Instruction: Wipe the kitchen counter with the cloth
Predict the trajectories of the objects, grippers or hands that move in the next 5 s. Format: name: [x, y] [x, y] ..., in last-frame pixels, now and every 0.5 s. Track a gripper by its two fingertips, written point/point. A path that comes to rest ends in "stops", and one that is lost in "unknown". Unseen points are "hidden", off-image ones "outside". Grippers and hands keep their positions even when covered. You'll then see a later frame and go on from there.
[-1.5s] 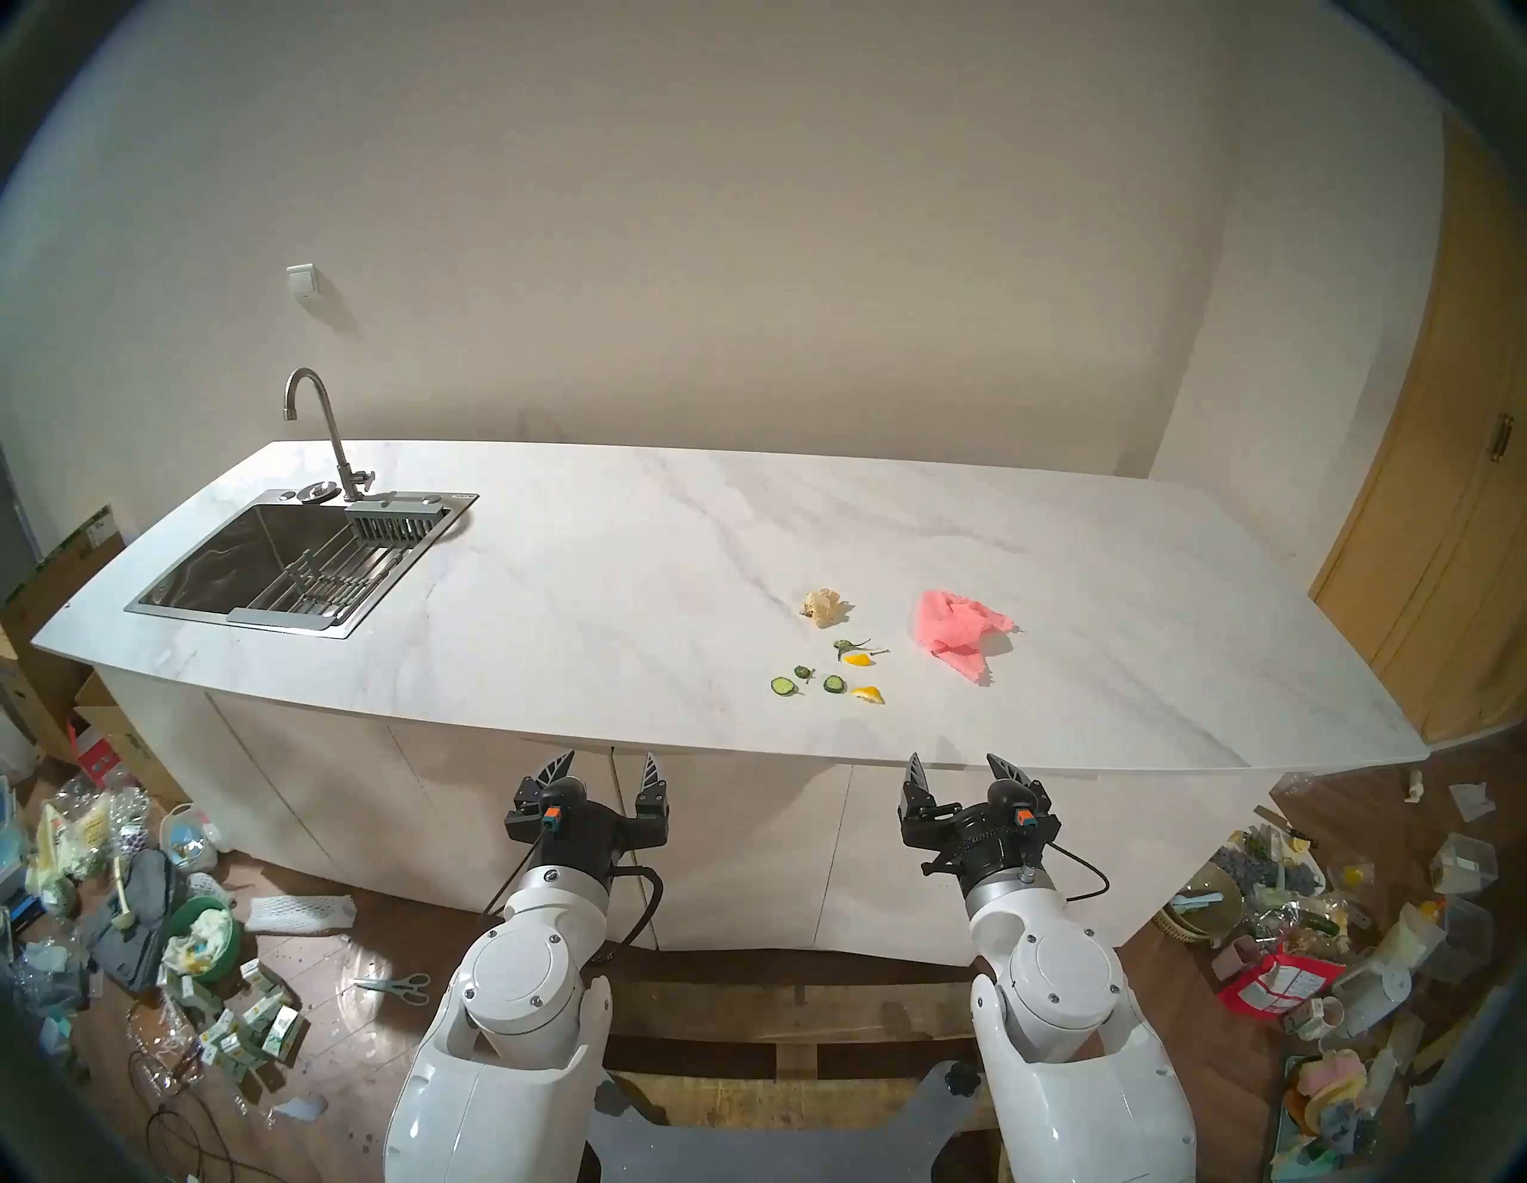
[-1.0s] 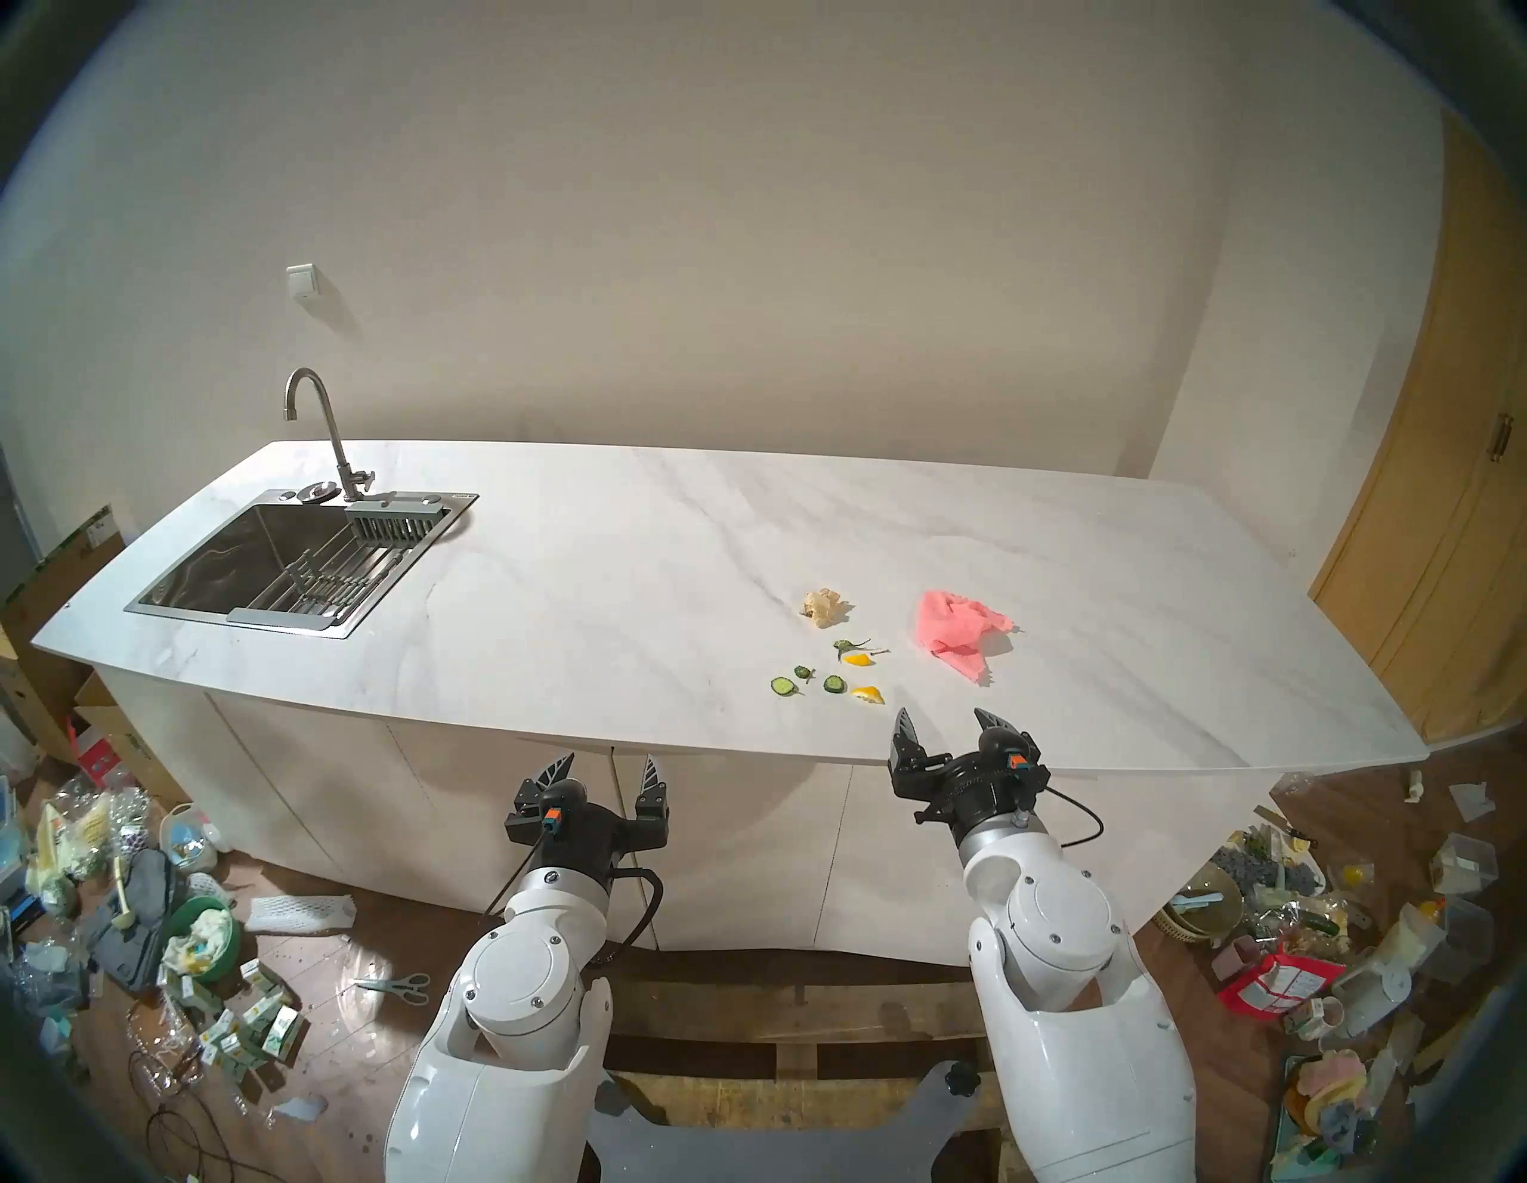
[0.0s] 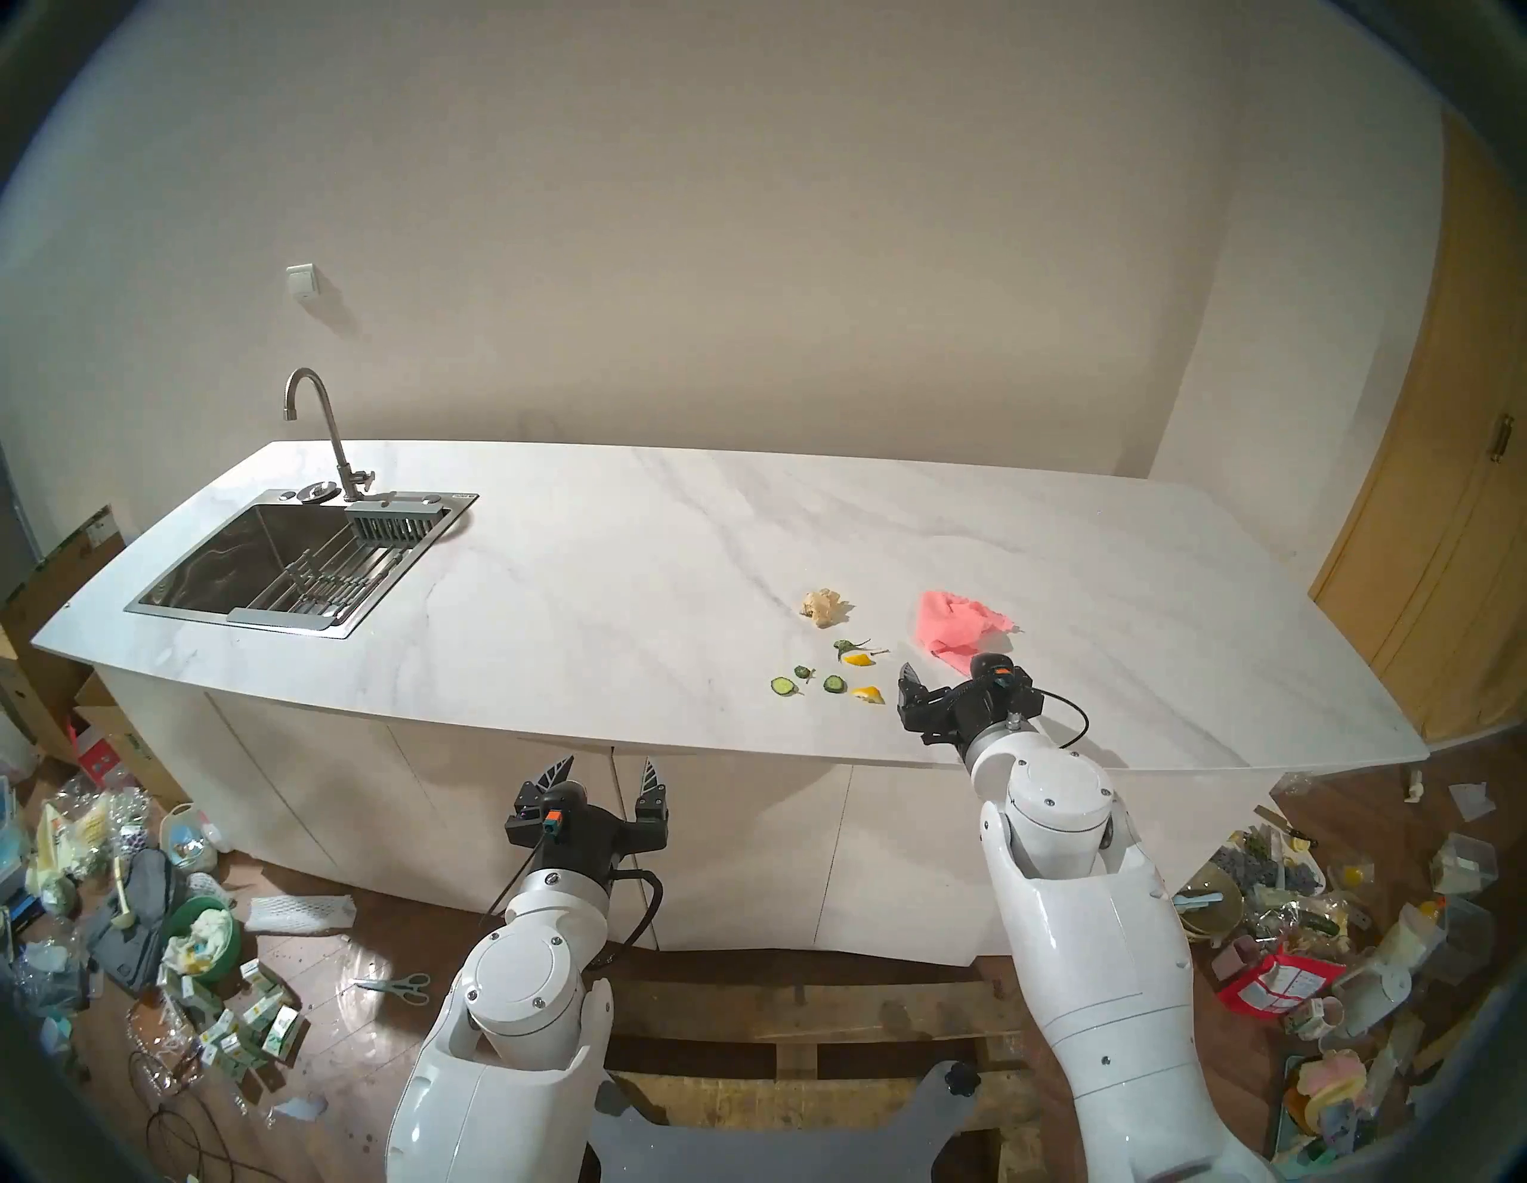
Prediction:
pink cloth: [962, 632] [962, 632] [962, 632] [962, 631] [962, 630] [962, 628] [960, 622] [971, 597] [956, 593] [947, 600] [939, 629]
robot's right gripper: [969, 666]/[905, 672] [975, 657]/[914, 662] [970, 637]/[911, 642] [967, 628]/[909, 633] [990, 638]/[934, 644] [969, 642]/[944, 645] [949, 634]/[947, 635] [968, 596]/[967, 598] [953, 593]/[952, 594] [956, 599]/[955, 601] [956, 631]/[955, 633]

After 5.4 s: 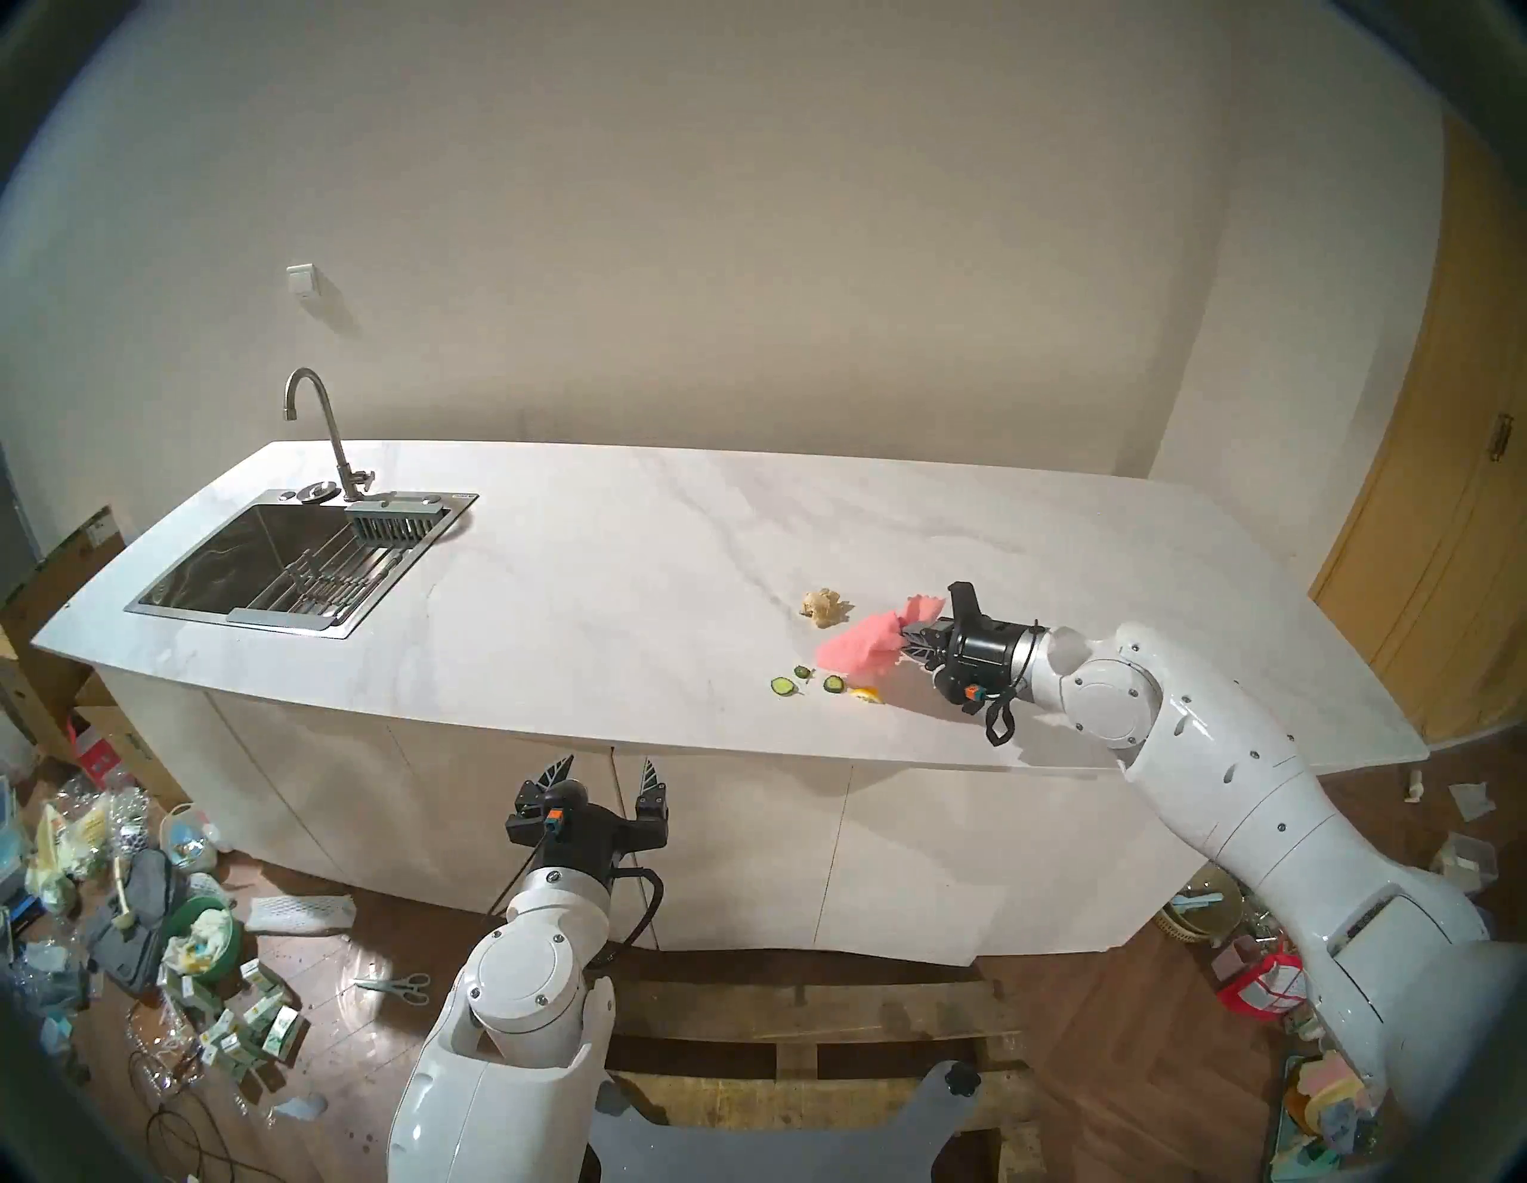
pink cloth: [876, 644] [922, 601] [921, 616] [910, 644] [912, 654] stops
robot's right gripper: [894, 642]/[895, 644] [908, 601]/[909, 603] [955, 605]/[955, 607] [925, 657]/[925, 659] [931, 657]/[931, 659] [948, 633]/[957, 692] [965, 584]/[957, 649] [916, 594]/[887, 649] [930, 605]/[885, 637] [944, 622]/[892, 644] [949, 644]/[895, 664]

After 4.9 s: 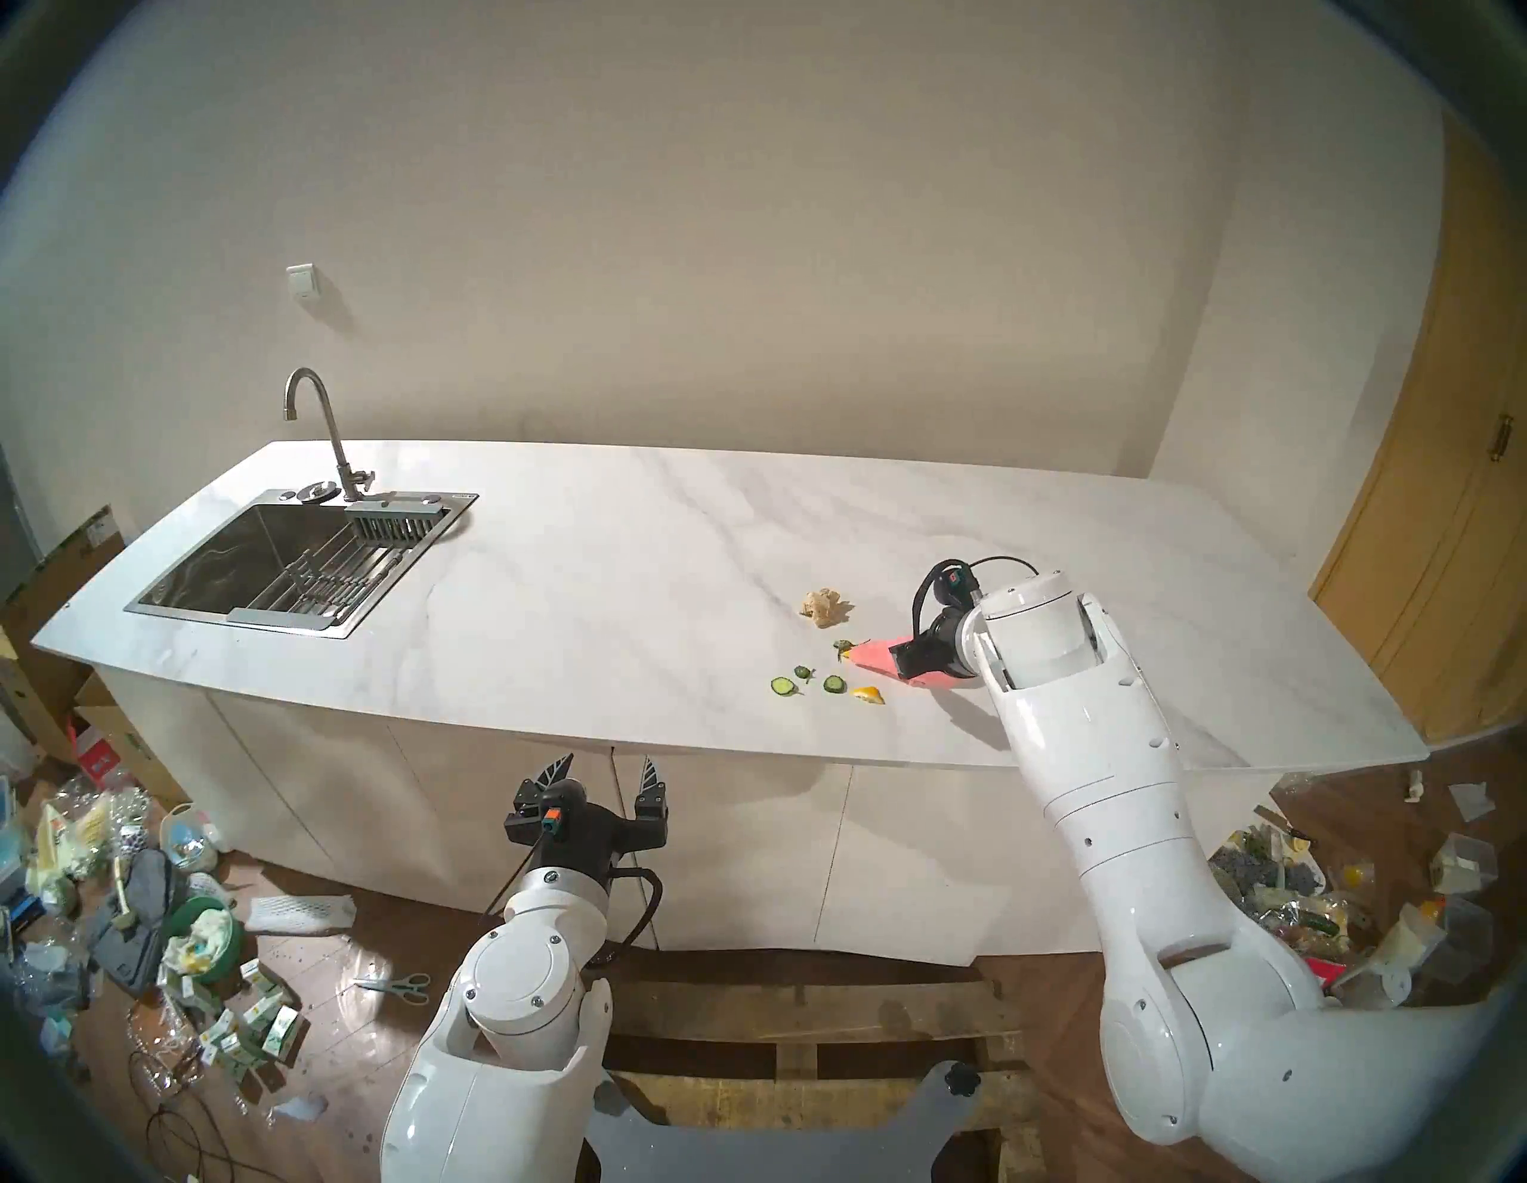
pink cloth: [916, 656] [918, 651] [925, 644] [943, 635] [908, 648] [842, 644] [749, 653] [733, 620] [804, 539] [847, 584] [840, 606]
yellow peel piece: [856, 661] [856, 661] [856, 661] [856, 661] [853, 661] [816, 665] hidden [728, 680] stops
green pepper stem: [847, 646] [847, 646] [847, 646] [847, 646] [840, 645] [792, 639] hidden hidden [740, 634] stops
thin dark twig: hidden hidden hidden [875, 651] [871, 651] hidden hidden [682, 656] stops
robot's right gripper: [951, 641]/[897, 661] [919, 662]/[910, 665] [925, 643]/[923, 644] [955, 638]/[953, 639] [914, 653]/[913, 655] [848, 649]/[846, 651] [747, 659]/[746, 661] [732, 623]/[730, 624] [803, 543]/[801, 544] [856, 589]/[854, 590] [847, 617]/[845, 618]

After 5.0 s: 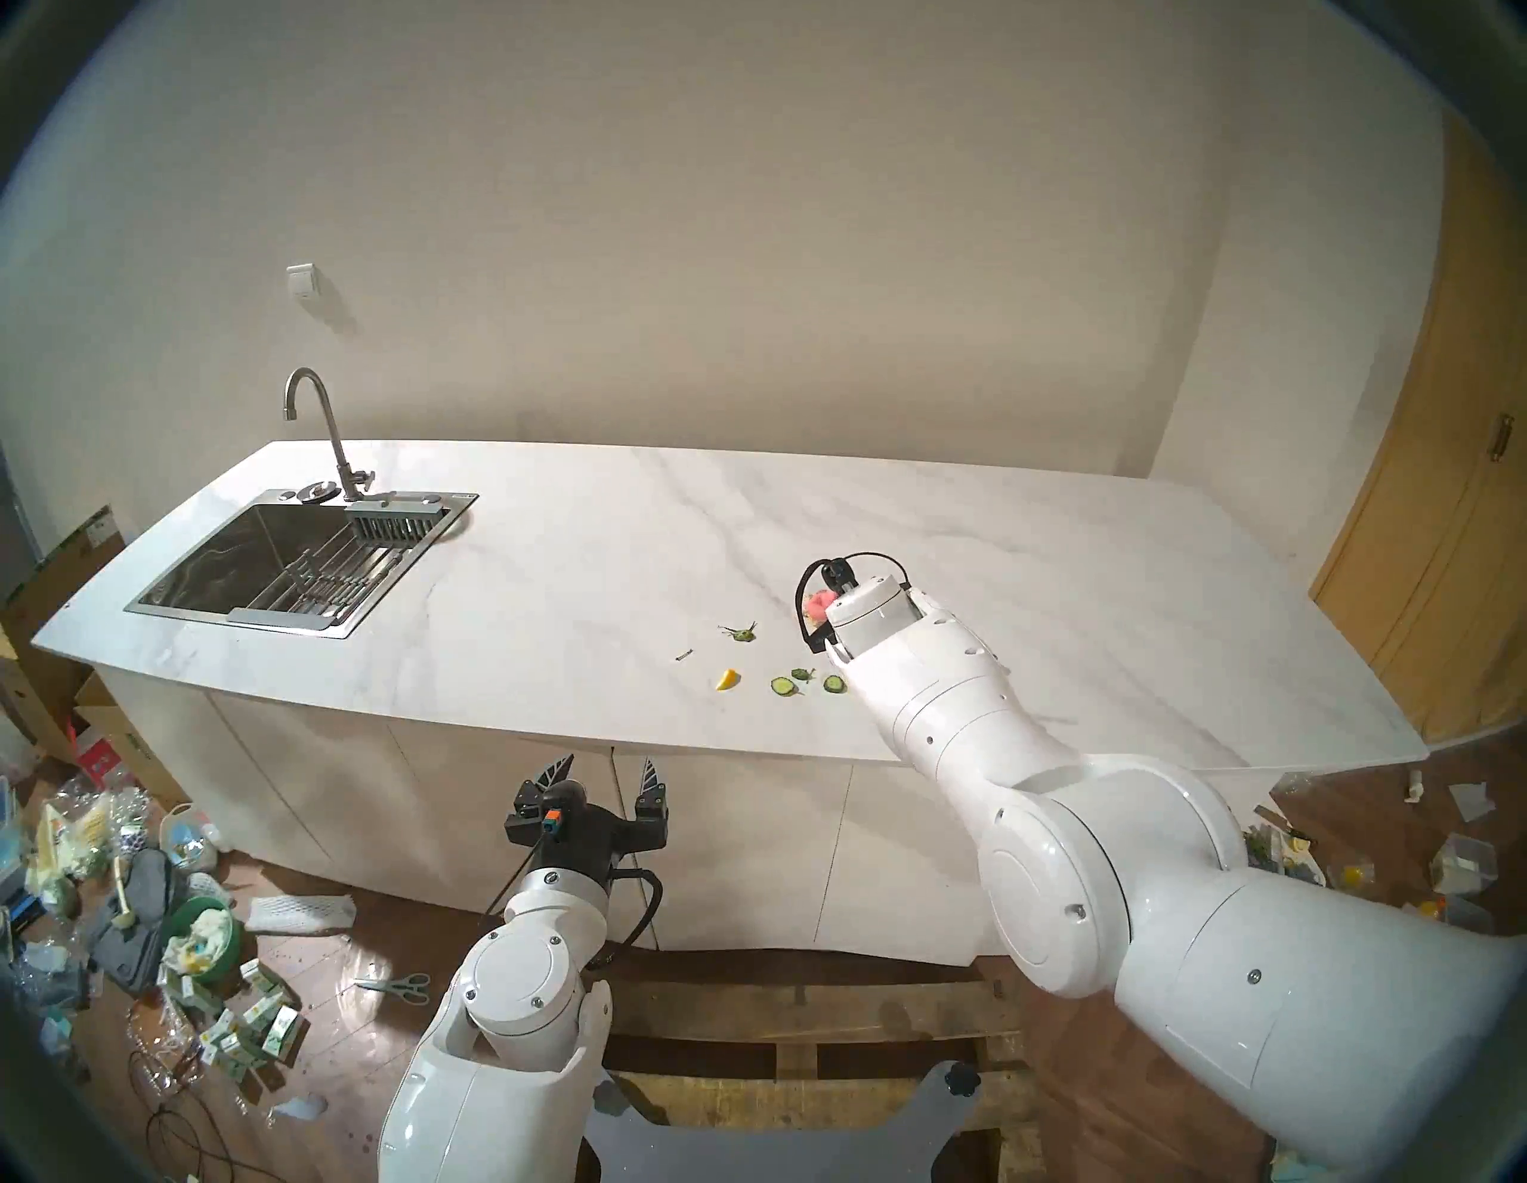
pink cloth: [840, 606] [812, 597] [794, 584] [801, 571] [761, 609] [729, 622] [745, 584] [776, 585] [771, 615] [733, 617] [771, 557]
beige crumpled scrap: [823, 608] [795, 608] [768, 609] [749, 613] [746, 613] hidden [742, 613] [742, 613] [740, 613] [716, 621] [709, 621]
green pepper stem: [740, 634] [740, 634] [740, 634] [740, 634] hidden [711, 644] stops
robot's right gripper: [847, 617]/[845, 618] [798, 607]/[796, 609] [792, 579]/[790, 580] [803, 576]/[801, 578] [759, 617]/[757, 618] [718, 635]/[717, 637] [740, 578]/[738, 579] [780, 584]/[778, 585] [768, 619]/[767, 621] [729, 625]/[728, 627] [770, 564]/[768, 566]

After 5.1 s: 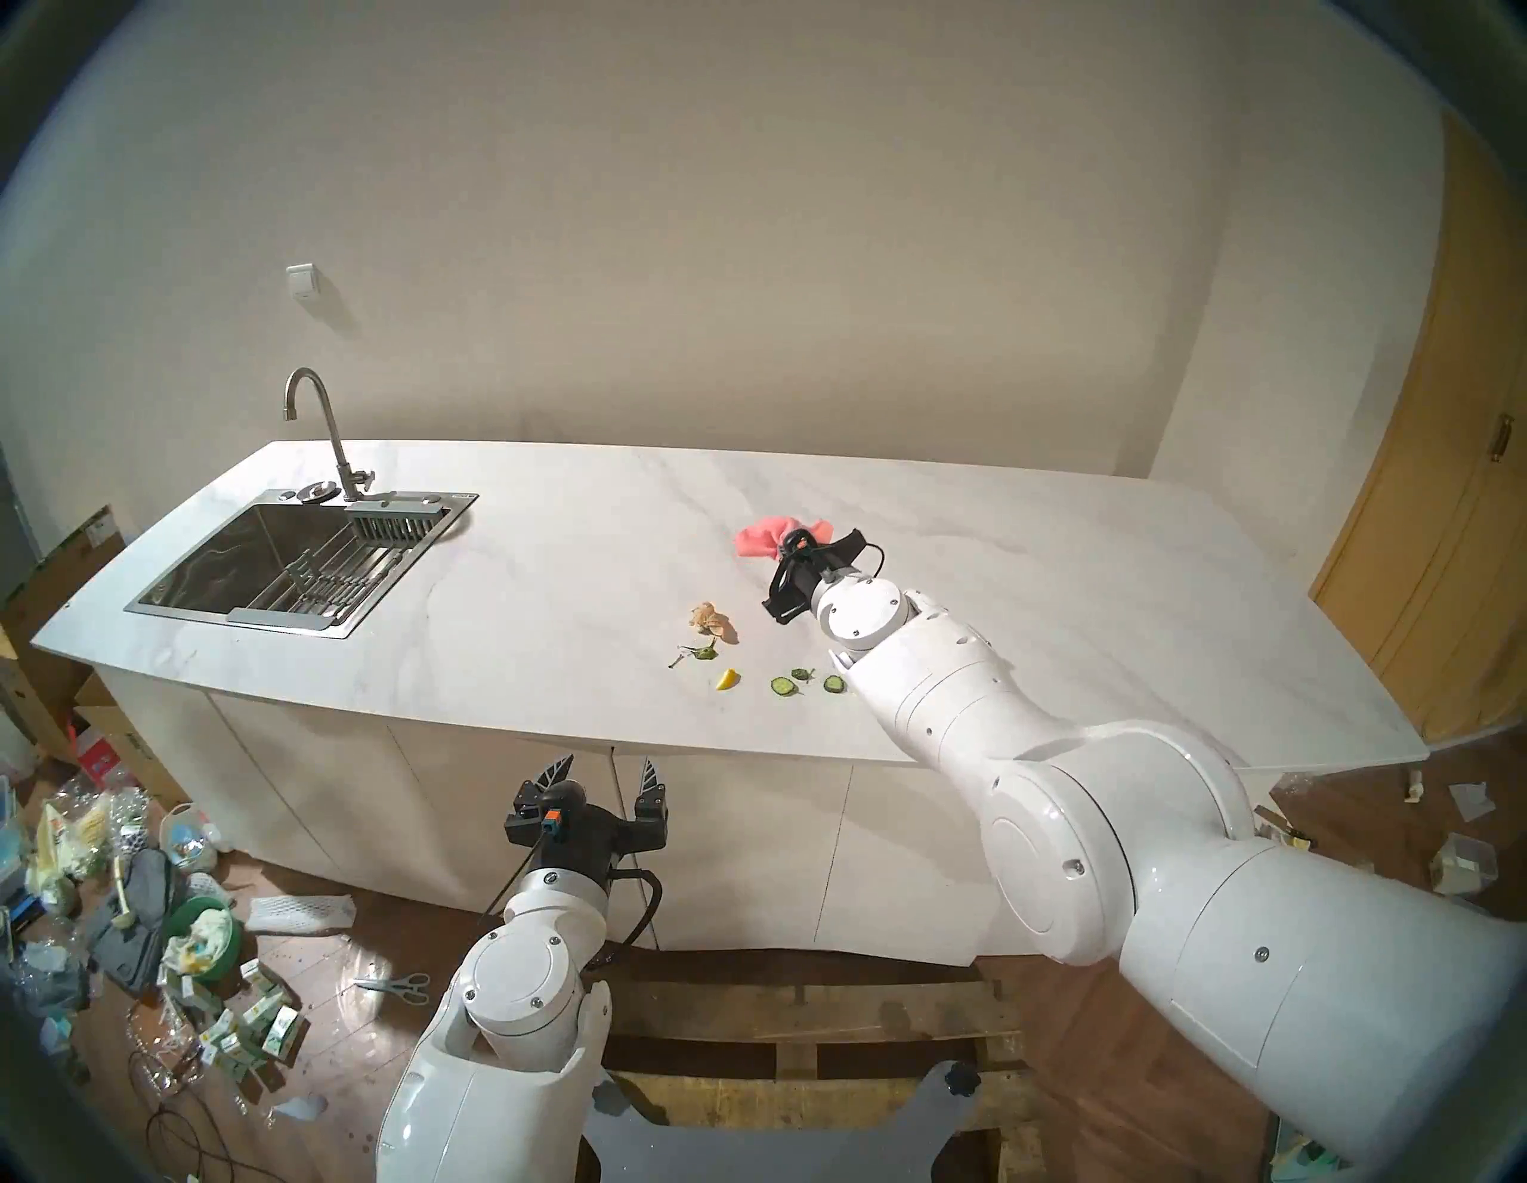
pink cloth: [783, 541] [816, 494] [850, 516] [879, 545] [916, 608] [935, 672] [938, 707] [932, 711] [920, 709] [907, 708] [895, 706]
robot's right gripper: [780, 547]/[779, 548] [812, 503]/[811, 505] [848, 522]/[847, 524] [882, 553]/[882, 556] [924, 607]/[924, 609] [943, 674]/[943, 676] [940, 709]/[940, 711] [937, 706]/[937, 709] [925, 723]/[926, 725] [915, 702]/[915, 704] [896, 709]/[897, 711]

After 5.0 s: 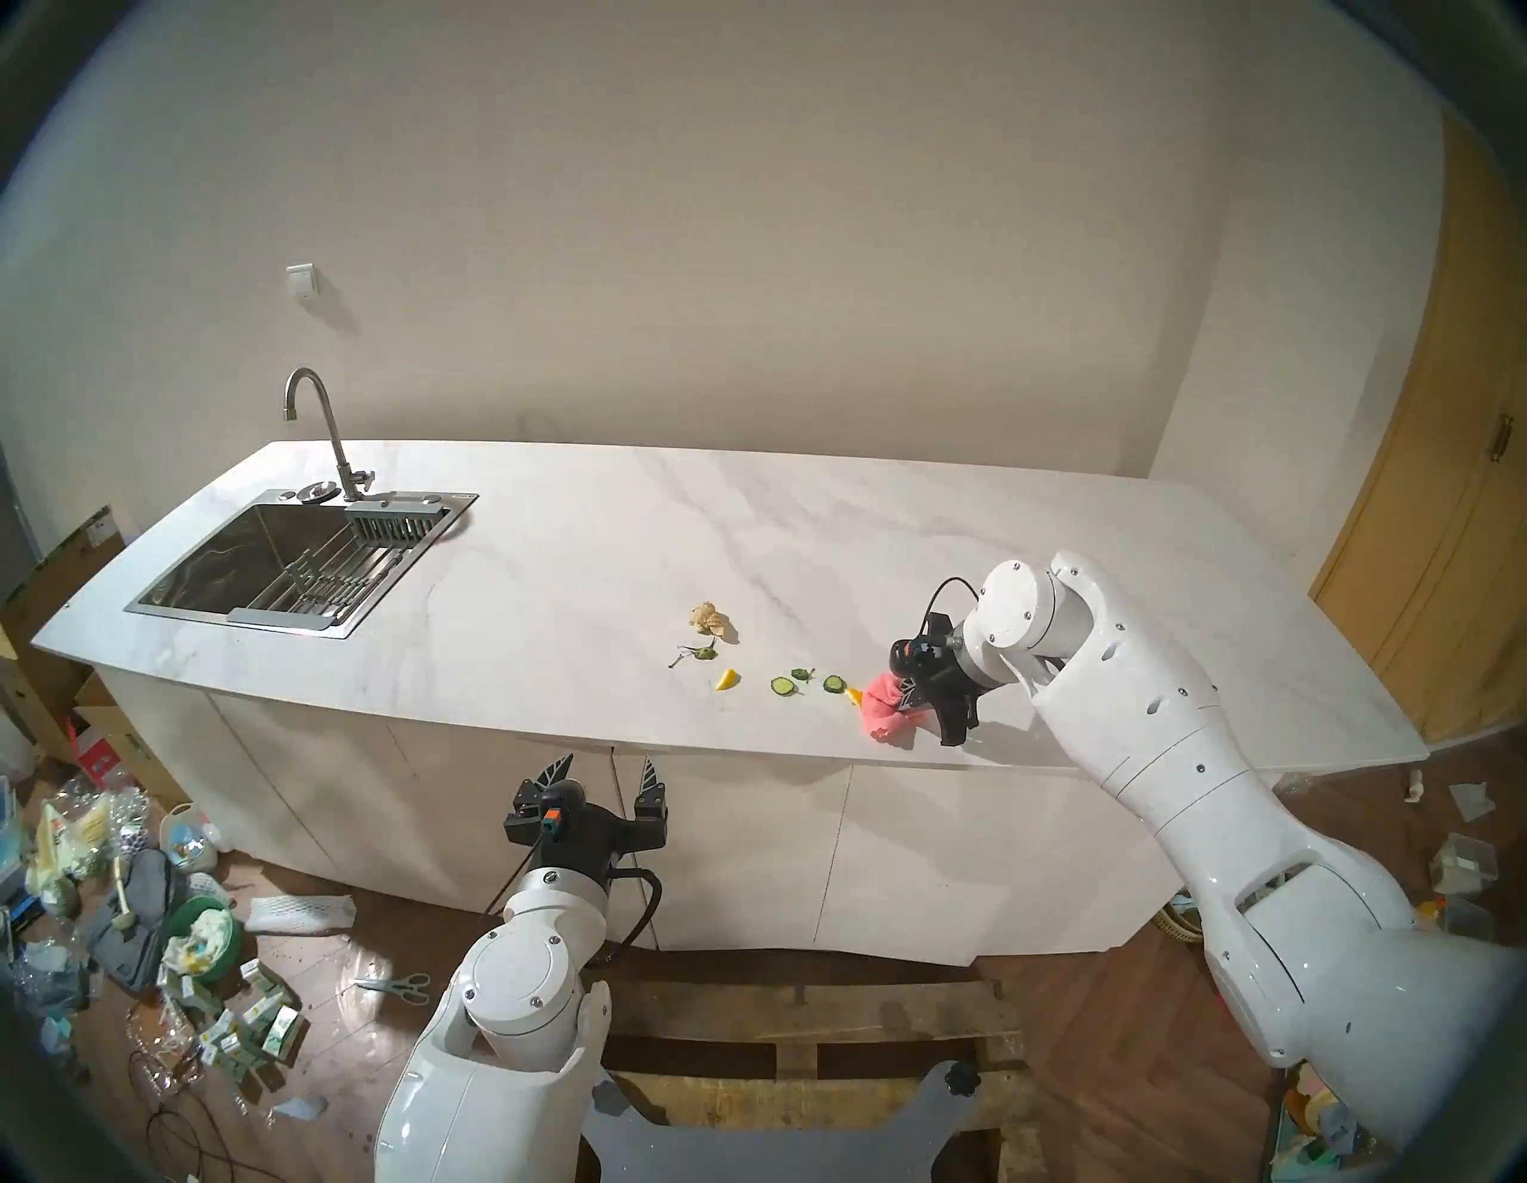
pink cloth: [895, 706] [852, 699] [809, 692] [765, 679] [747, 665] [779, 652] [830, 642] [843, 651] [814, 671] [822, 669] [818, 639]
yellow peel piece: [728, 680] [728, 680] [726, 680] [716, 679] [697, 675] stops
yellow peel piece: [854, 696] hidden hidden hidden hidden [725, 649] stops
cucumber slice: [783, 687] [775, 686] [761, 684] [725, 681] [706, 675] stops
cucumber slice: [835, 684] [806, 679] [772, 673] [725, 664] [704, 656] stops
small dark green vegetable bit: [802, 673] [795, 670] [790, 668] hidden hidden hidden hidden [754, 642] stops
robot's right gripper: [896, 709]/[897, 711] [869, 699]/[869, 701] [812, 694]/[812, 696] [764, 679]/[764, 681] [748, 659]/[748, 662] [791, 638]/[790, 640] [870, 595]/[869, 597] [848, 663]/[848, 666] [827, 665]/[827, 667] [839, 660]/[838, 662] [835, 639]/[834, 641]

